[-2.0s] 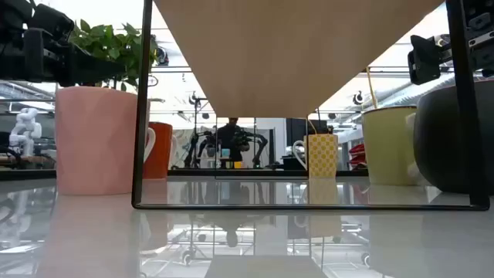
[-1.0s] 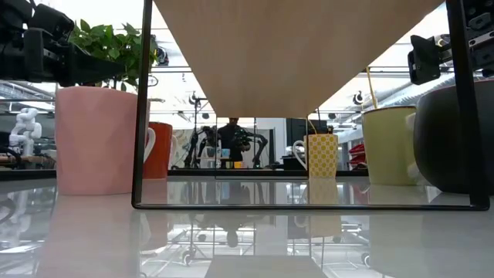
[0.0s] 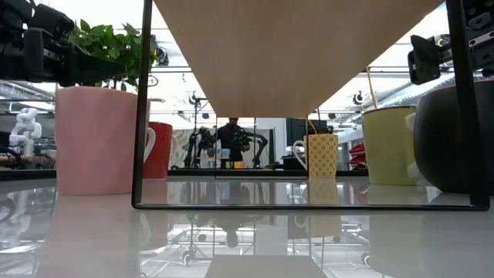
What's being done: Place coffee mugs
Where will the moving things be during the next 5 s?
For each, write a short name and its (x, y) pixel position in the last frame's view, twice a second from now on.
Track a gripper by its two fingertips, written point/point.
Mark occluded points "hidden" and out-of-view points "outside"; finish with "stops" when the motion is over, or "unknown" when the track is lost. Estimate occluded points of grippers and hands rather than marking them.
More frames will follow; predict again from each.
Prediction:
robot's left gripper: (125, 68)/(125, 68) (125, 68)/(125, 68) (125, 68)/(125, 67) (125, 69)/(125, 68) (125, 45)/(125, 44) outside outside outside outside stops
robot's right gripper: (492, 3)/(410, 48) (492, 3)/(410, 48) (492, 3)/(410, 48) (492, 3)/(410, 48) (492, 3)/(410, 48) (492, 3)/(410, 48) (492, 5)/(410, 45) (470, 6)/(401, 54) outside/(404, 17) outside outside

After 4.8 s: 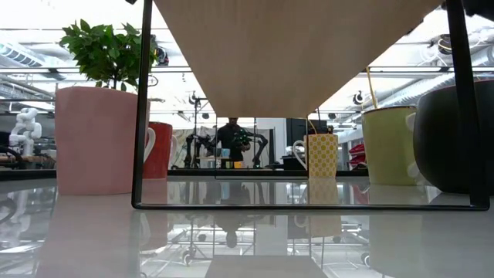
robot's left gripper: outside outside outside outside outside outside outside (152, 14)/outside (91, 49)/(20, 13) (87, 107)/(46, 99) (84, 124)/(54, 122)

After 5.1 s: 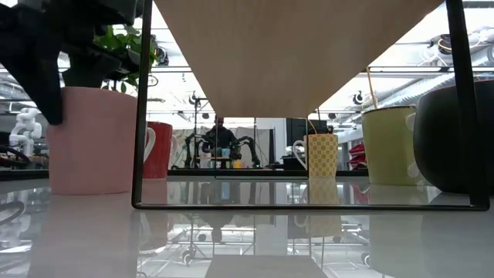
pink mug: (96, 141) (113, 125) (135, 57) (155, 19) (180, 24) (196, 16) hidden hidden hidden hidden hidden
robot's left gripper: (84, 127)/(58, 125) (95, 112)/(90, 111) (129, 29)/(126, 27) outside (174, 6)/(173, 5) (197, 14)/(196, 13) outside (225, 36)/(224, 36) (233, 58)/(232, 57) (237, 61)/(235, 60) (238, 64)/(235, 62)
robot's right gripper: outside outside outside outside outside outside outside (328, 7)/(328, 7) (338, 5)/(338, 5) outside outside

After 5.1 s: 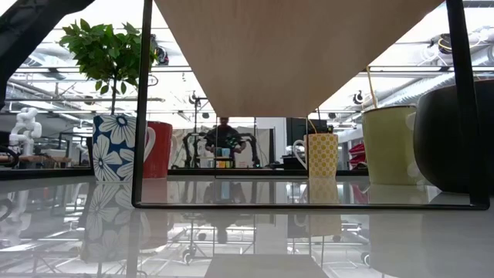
robot's left gripper: (238, 65)/(234, 62) (234, 58)/(230, 53) (223, 25)/(221, 19) (204, 3)/outside (178, 6)/outside (151, 28)/(150, 17) (154, 24)/(154, 11) stops
robot's right gripper: outside (353, 6)/(353, 6) (357, 11)/(357, 11) (362, 18)/(366, 28) (376, 23)/(381, 39) (405, 38)/(409, 52) (408, 60)/(412, 69) (426, 97)/(440, 105) (408, 106)/(434, 115) (401, 124)/(428, 129) (407, 134)/(416, 135)

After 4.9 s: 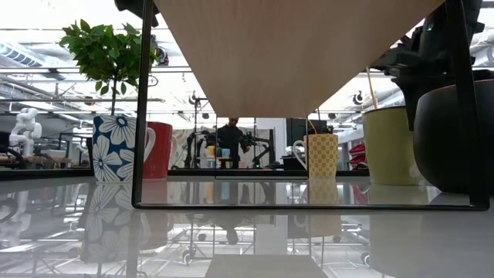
olive green mug: (396, 146) (392, 146) (390, 137) (385, 92) (360, 56) hidden hidden hidden hidden hidden hidden
robot's left gripper: (156, 25)/(155, 13) (164, 23)/(164, 11) (165, 25)/(166, 14) (166, 28)/(169, 20) (165, 33)/(171, 25) stops
robot's right gripper: (408, 132)/(421, 134) (410, 136)/(414, 136) (405, 116)/(410, 117) (399, 71)/(403, 72) (370, 39)/(372, 41) (326, 30)/(328, 31) (318, 34)/(319, 36) (311, 42)/(312, 44) (304, 55)/(305, 57) (307, 61)/(308, 62) (307, 66)/(309, 67)

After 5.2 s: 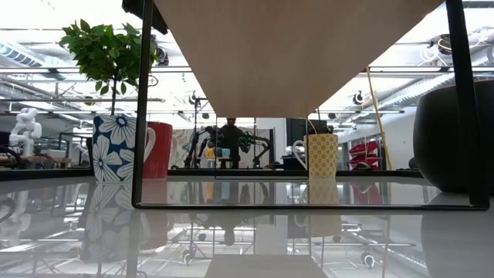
blue floral mug: (120, 148) (120, 148) (120, 148) (120, 148) (120, 148) (120, 147) (119, 145) (144, 104) (181, 46) hidden hidden
robot's left gripper: (166, 32)/(170, 27) (165, 36)/(170, 31) (165, 34)/(170, 28) (144, 46)/(138, 35) (120, 100)/(102, 98) (115, 126)/(100, 125) (109, 131)/(108, 131) (140, 88)/(139, 87) (162, 17)/(160, 16) outside outside
robot's right gripper: (307, 66)/(309, 67) (309, 65)/(314, 66) (320, 40)/(328, 45) (321, 31)/(331, 39) (326, 28)/(335, 37) (330, 34)/(338, 39) (325, 30)/(332, 36) (311, 12)/(317, 20) outside outside outside

